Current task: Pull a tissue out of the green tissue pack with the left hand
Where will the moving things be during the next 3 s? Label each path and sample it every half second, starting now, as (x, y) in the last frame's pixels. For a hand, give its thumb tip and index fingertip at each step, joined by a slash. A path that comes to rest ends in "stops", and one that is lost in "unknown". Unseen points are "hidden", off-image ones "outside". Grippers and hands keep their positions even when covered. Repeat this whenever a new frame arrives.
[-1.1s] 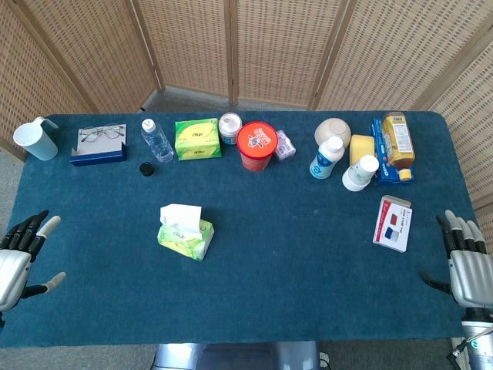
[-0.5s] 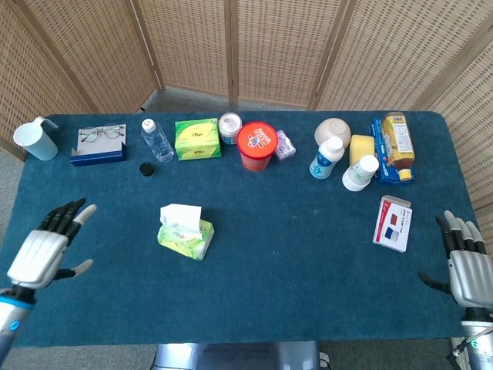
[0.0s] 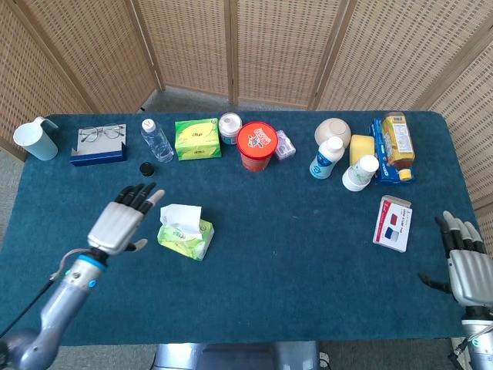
green soft tissue pack: (186, 237) (186, 237) (185, 235) (184, 225) stops
white tissue: (182, 220) (182, 220) (180, 220) hidden (168, 218) (152, 249) (114, 274)
left robot hand: (146, 241)/(163, 191) (195, 232)/(214, 190) (189, 220)/(195, 211) (172, 215)/(178, 208) (157, 219)/(161, 212) (137, 260)/(142, 247) (98, 293)/(129, 247)

